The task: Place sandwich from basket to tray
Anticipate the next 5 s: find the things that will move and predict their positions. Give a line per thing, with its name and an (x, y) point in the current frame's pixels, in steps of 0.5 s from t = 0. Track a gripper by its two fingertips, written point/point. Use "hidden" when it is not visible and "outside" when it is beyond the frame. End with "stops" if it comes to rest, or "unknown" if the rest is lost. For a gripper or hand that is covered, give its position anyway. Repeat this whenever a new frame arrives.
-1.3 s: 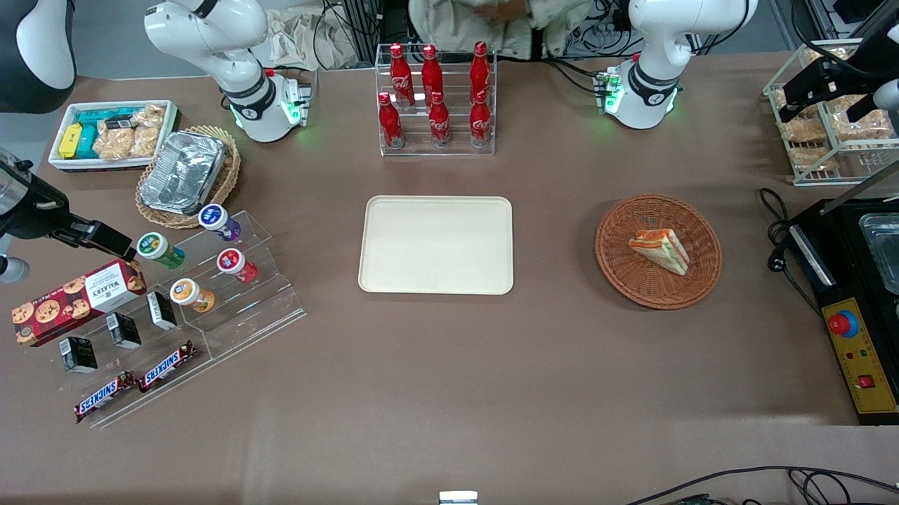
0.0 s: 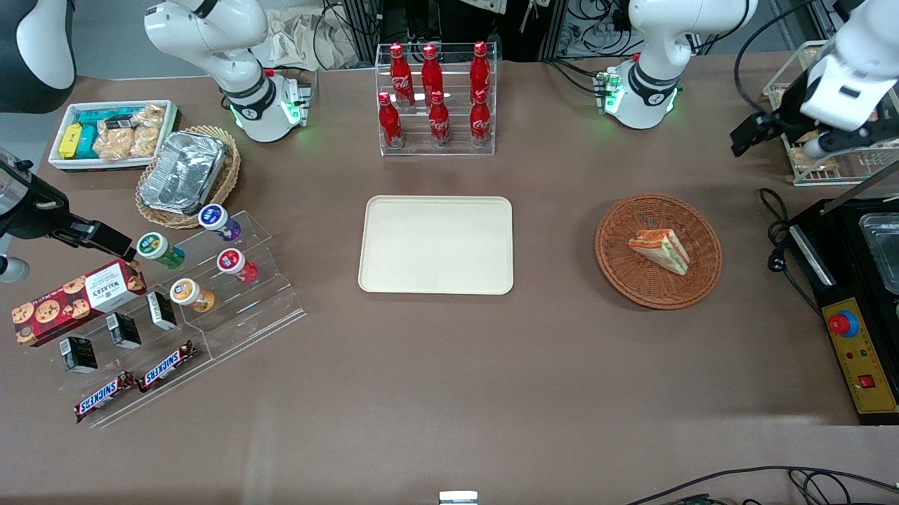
wrapped triangular sandwich: (662, 251) (662, 251) (662, 251) (662, 251) (662, 251) (662, 251) (675, 235) (691, 215) (692, 197) (647, 187) (587, 196)
gripper: (734, 155)/(782, 143) (705, 200)/(741, 182) (683, 233)/(711, 210) (667, 249)/(692, 225) (655, 252)/(678, 227) (651, 255)/(672, 231) (659, 249)/(668, 238) (682, 219)/(690, 210) (702, 186)/(714, 177) (631, 170)/(646, 165) (568, 172)/(581, 169)

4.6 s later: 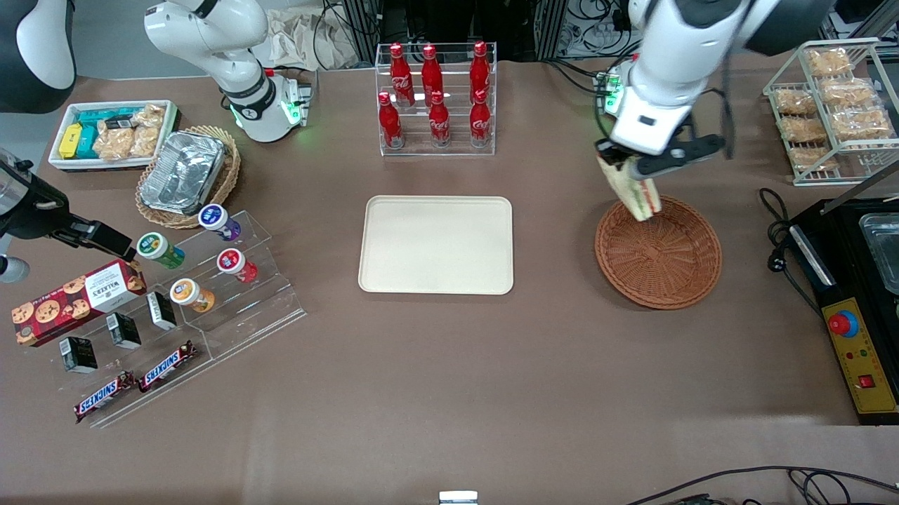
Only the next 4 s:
wrapped triangular sandwich: (631, 187) (576, 199) (534, 205) (506, 221) (491, 240) stops
gripper: (617, 169)/(632, 164) (557, 173)/(570, 171) (517, 178)/(530, 178) (490, 197)/(502, 198) (478, 219)/(490, 220) (476, 226)/(490, 228) (477, 229)/(506, 232) (512, 221)/(554, 217) (636, 246)/(685, 234)

